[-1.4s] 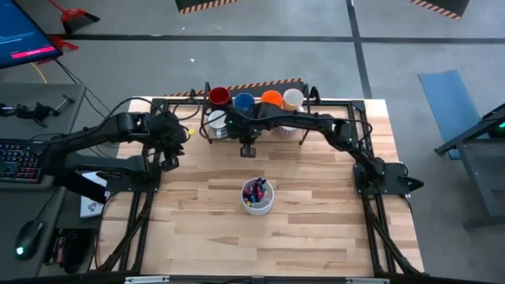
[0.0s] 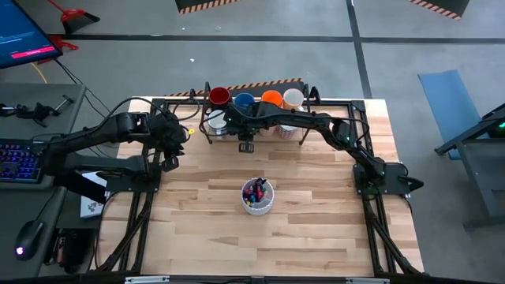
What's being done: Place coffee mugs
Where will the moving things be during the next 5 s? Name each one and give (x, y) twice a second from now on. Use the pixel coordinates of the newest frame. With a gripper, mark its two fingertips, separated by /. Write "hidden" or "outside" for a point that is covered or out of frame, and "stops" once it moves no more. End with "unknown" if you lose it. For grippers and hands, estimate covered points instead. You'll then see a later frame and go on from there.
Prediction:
robot's right gripper: (242, 135)/(242, 131) (239, 130)/(239, 126) (259, 148)/(259, 144) (287, 167)/(287, 163) (292, 188)/(291, 184) (301, 181)/(301, 177) (310, 177)/(310, 173) (316, 175)/(316, 170) stops

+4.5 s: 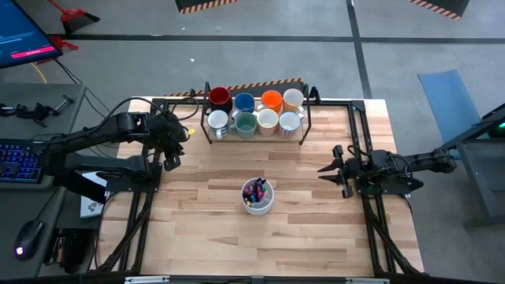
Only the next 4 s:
robot's left gripper: (182, 149)/(183, 153) (180, 142)/(180, 146) (198, 143)/(197, 148) (193, 168)/(191, 173) (194, 173)/(192, 178) stops

